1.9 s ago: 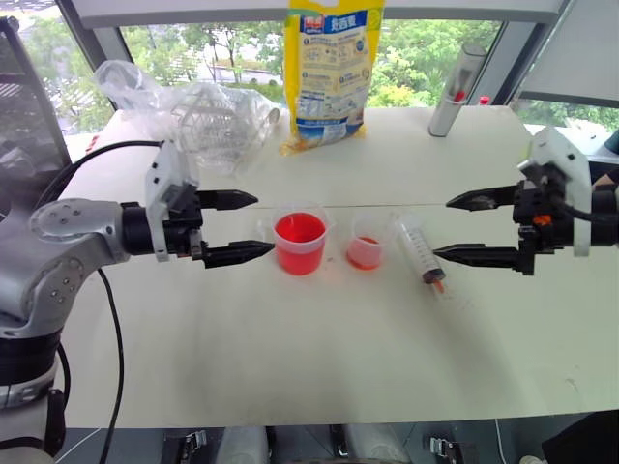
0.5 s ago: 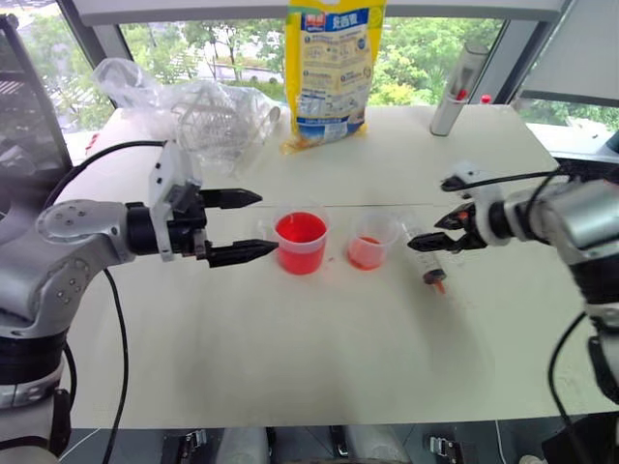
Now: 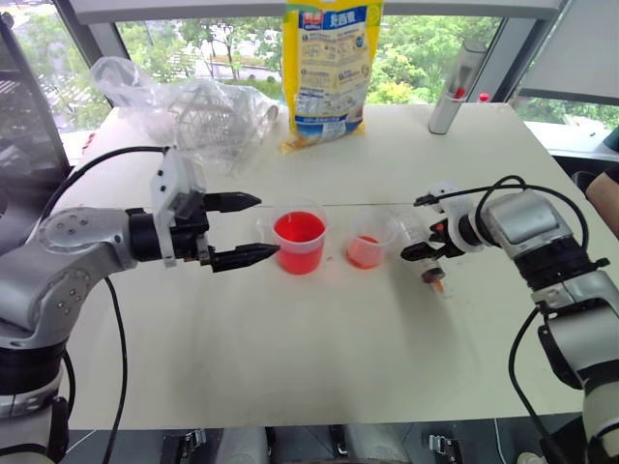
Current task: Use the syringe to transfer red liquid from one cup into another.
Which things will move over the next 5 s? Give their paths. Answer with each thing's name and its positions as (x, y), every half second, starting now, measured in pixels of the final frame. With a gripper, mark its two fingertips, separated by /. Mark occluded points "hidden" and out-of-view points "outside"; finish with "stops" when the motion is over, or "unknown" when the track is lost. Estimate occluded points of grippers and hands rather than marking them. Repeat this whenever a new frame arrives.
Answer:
clear plastic syringe: (420, 250) (432, 255) (379, 113) (315, 138) (300, 178) (298, 186) (297, 187) (297, 187) (300, 183) stops
left gripper: (280, 247)/(261, 201) (282, 246)/(262, 200) (272, 201)/(252, 152) (269, 182)/(248, 133) (286, 173)/(264, 128) (302, 161)/(281, 124) (307, 147)/(297, 132) (306, 143)/(300, 136) (309, 135)/(303, 129) (309, 130)/(304, 125) (309, 127)/(304, 121)
right gripper: (400, 255)/(428, 238) (412, 251)/(423, 246) (354, 126)/(382, 110) (293, 147)/(321, 133) (281, 185)/(307, 171) (279, 194)/(304, 179) (278, 195)/(302, 180) (279, 194)/(303, 180) (282, 193)/(307, 179) stops

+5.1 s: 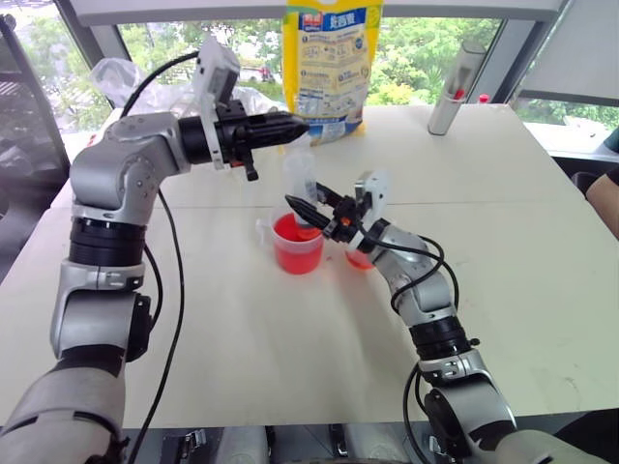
clear plastic syringe: (301, 180) (298, 183) (291, 190) (284, 194) (289, 178) (392, 75) (384, 165) (379, 170) stops
left gripper: (309, 127)/(304, 120) (310, 124)/(300, 112) (310, 121)/(292, 94) (310, 118)/(284, 77) (257, 68)/(224, 35) (293, 134)/(267, 100) (351, 112)/(326, 72) (393, 104)/(368, 70) (399, 110)/(389, 95) (401, 113)/(396, 107) (402, 119)/(397, 113)
right gripper: (284, 196)/(309, 181) (282, 199)/(306, 183) (276, 205)/(299, 187) (270, 208)/(293, 189) (274, 192)/(298, 174) (363, 96)/(400, 85) (362, 177)/(392, 167) (358, 182)/(387, 171) stops

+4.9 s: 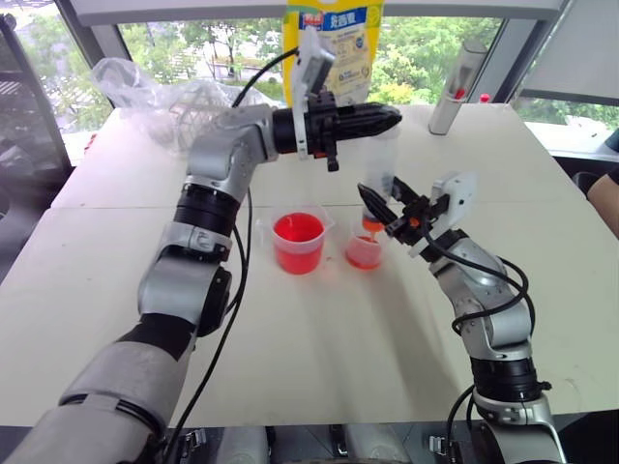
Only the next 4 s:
clear plastic syringe: (379, 172) (377, 174) (377, 174) (388, 154) (400, 135) (421, 165) (431, 213) (427, 231) (423, 250)
left gripper: (402, 117)/(398, 111) (400, 127)/(396, 121) (401, 131)/(397, 124) (397, 135)/(382, 112) (354, 157)/(332, 124) (329, 178)/(306, 143) (324, 191)/(301, 153) (311, 202)/(289, 163) (298, 212)/(277, 174)
right gripper: (358, 185)/(387, 173) (356, 183)/(386, 171) (356, 181)/(386, 169) (363, 165)/(397, 151) (375, 145)/(410, 132) (399, 172)/(421, 163) (412, 210)/(427, 201) (415, 209)/(434, 191) (417, 207)/(442, 182)

